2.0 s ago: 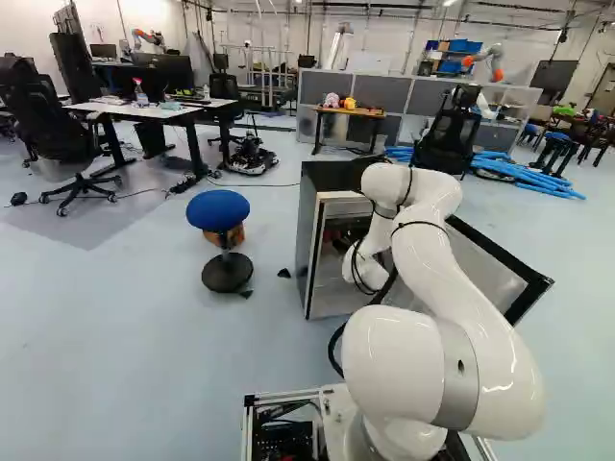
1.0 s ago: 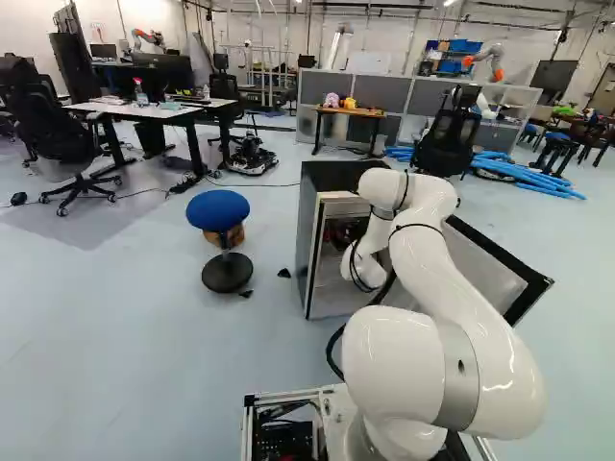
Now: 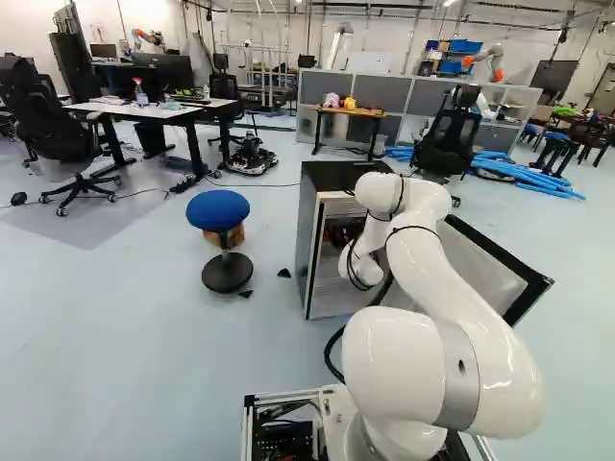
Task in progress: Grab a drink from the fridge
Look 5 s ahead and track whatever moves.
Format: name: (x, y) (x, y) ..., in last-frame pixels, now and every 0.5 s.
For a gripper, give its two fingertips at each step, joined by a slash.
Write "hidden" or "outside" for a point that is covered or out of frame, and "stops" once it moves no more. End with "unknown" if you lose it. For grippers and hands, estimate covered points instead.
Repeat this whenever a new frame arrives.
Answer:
red drink can: (337, 233) (337, 233) (337, 233) (338, 233) (341, 236) (344, 239) (348, 241) (352, 244) (357, 245) stops
robot's right gripper: (329, 229)/(343, 228) (329, 228)/(342, 227) (331, 228)/(339, 227) (331, 228)/(340, 228) (334, 227)/(343, 227) (337, 234)/(346, 234) (340, 238)/(350, 238) (345, 239)/(355, 240) (350, 240)/(362, 241) (351, 240)/(362, 241) (351, 234)/(363, 235)

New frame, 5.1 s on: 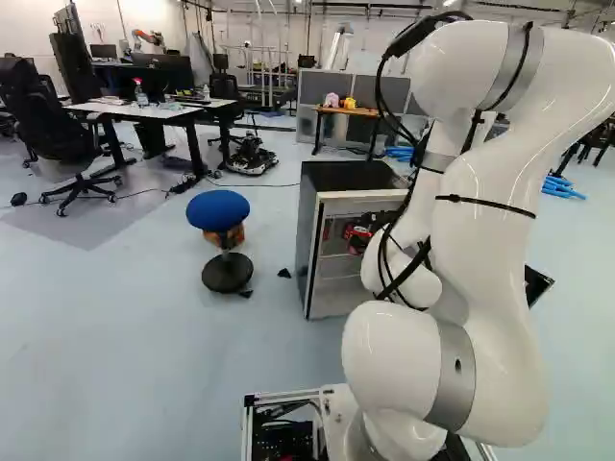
red drink can: (359, 242) (361, 236) (363, 231) (365, 226) (368, 216) (370, 206) (370, 194) (368, 183) (364, 176) (360, 174) (357, 171)
robot's right gripper: (351, 233)/(363, 234) (353, 225)/(366, 225) (354, 221)/(367, 221) (357, 216)/(370, 217) (359, 207)/(372, 207) (359, 195)/(373, 195) (360, 183)/(374, 182) (359, 169)/(373, 168) (355, 164)/(368, 163) (351, 163)/(364, 161) (349, 162)/(361, 160)

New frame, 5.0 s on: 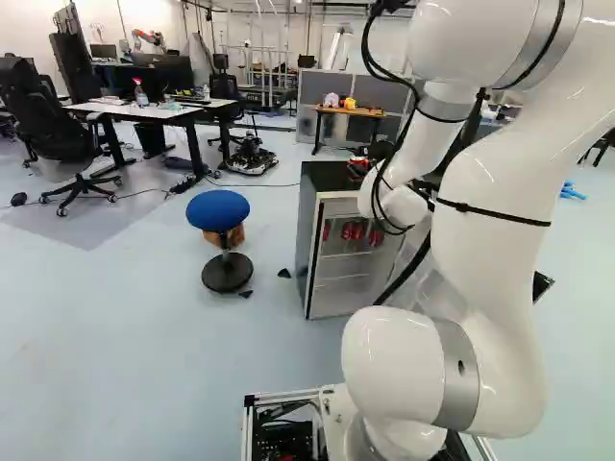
robot's right gripper: (349, 162)/(361, 160) (348, 162)/(359, 161) (348, 163)/(359, 162) (348, 165)/(360, 164) (341, 168)/(372, 165) (347, 170)/(380, 168) (360, 171)/(396, 169) (378, 178)/(416, 178) (404, 191)/(446, 197) (427, 203)/(473, 218) (444, 205)/(491, 227)

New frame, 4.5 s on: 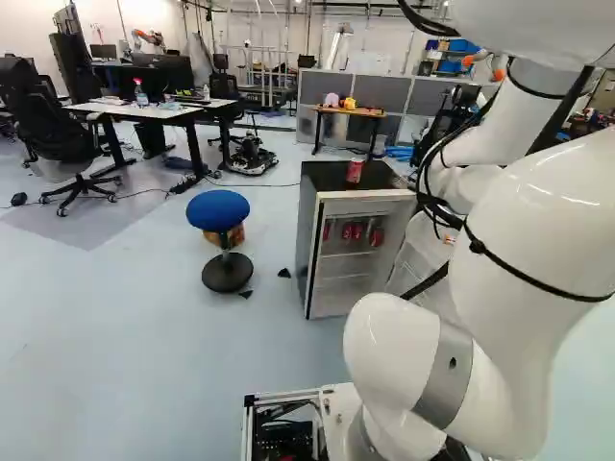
robot's right gripper: (427, 203)/(473, 218) (444, 205)/(491, 227) (456, 205)/(500, 233) (457, 210)/(494, 242) (464, 209)/(498, 241) (470, 209)/(505, 242) (475, 201)/(510, 233) (479, 198)/(515, 231) (480, 202)/(519, 230) (477, 209)/(519, 233) (473, 210)/(515, 233)

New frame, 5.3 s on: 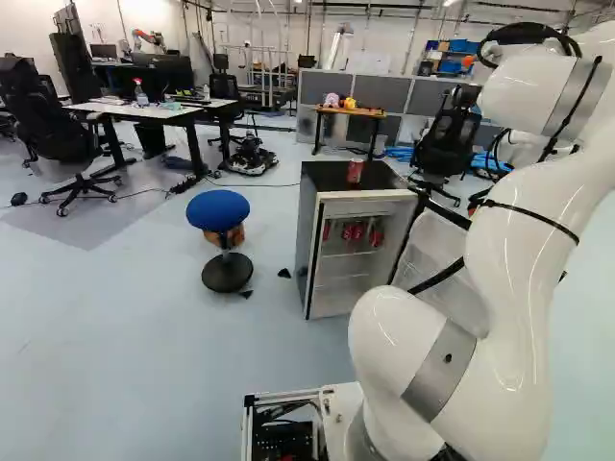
black mini fridge door: (461, 287) (461, 287) (452, 291) (442, 294) (430, 296) (416, 296) (401, 293) (388, 289) (379, 285) (374, 281) (371, 277)
robot's right gripper: (470, 216)/(510, 239) (467, 222)/(507, 246) (468, 229)/(509, 254) (462, 231)/(504, 257) (454, 234)/(496, 260) (445, 237)/(488, 264) (434, 240)/(478, 267) (420, 241)/(463, 267) (406, 242)/(449, 267) (391, 244)/(434, 267) (375, 241)/(418, 261)

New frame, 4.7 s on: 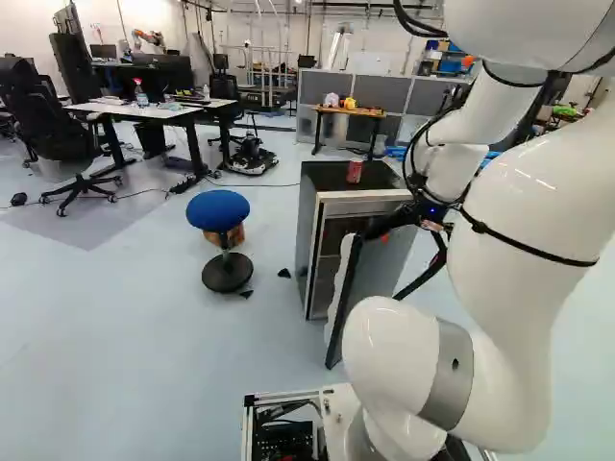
black mini fridge door: (373, 279) (370, 275) (368, 271) (366, 267) (365, 263) stops
robot's right gripper: (384, 243)/(428, 265) (369, 238)/(411, 257) (355, 232)/(395, 246) (342, 223)/(381, 235) (339, 216)/(376, 227) (341, 213)/(377, 222) (343, 212)/(380, 217) (344, 212)/(381, 212) (343, 212)/(379, 210) stops

